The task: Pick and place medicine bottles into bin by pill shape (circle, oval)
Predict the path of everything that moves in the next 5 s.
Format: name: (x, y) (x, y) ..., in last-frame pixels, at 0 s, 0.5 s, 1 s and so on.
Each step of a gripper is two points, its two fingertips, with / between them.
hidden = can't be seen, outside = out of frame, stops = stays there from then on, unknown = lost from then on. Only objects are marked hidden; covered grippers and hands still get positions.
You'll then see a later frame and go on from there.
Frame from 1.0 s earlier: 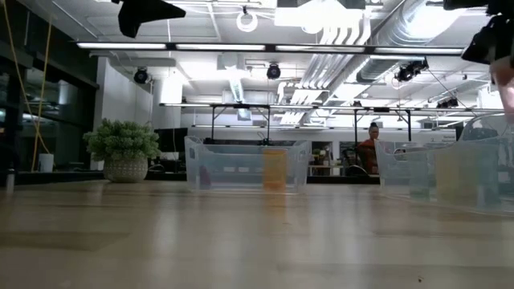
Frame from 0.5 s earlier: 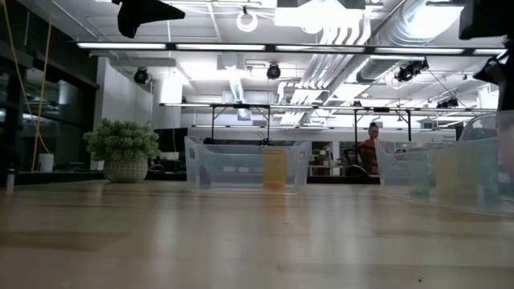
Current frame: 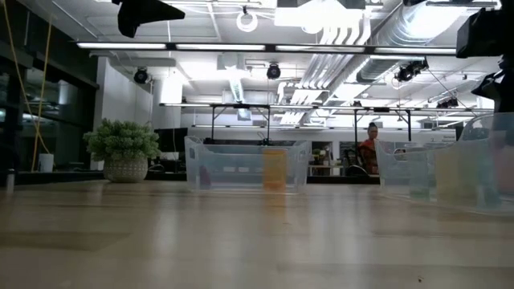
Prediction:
robot's left gripper: (185, 14)/outside (185, 14)/outside (185, 14)/outside outside outside outside outside (125, 29)/(125, 29) (126, 53)/(126, 53) stops
robot's right gripper: (508, 145)/(496, 147) (500, 146)/(488, 149) (508, 85)/(484, 103) (343, 9)/(340, 34) outside outside outside outside outside outside (437, 8)/(437, 8)

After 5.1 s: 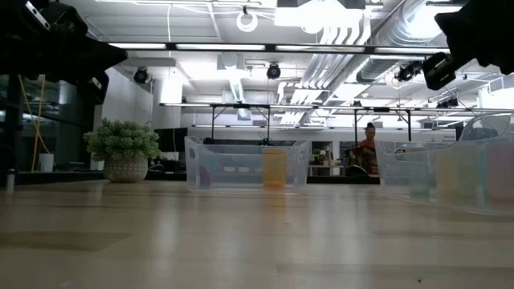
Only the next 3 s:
robot's right gripper: (434, 17)/(434, 17) (408, 71)/(408, 71) stops

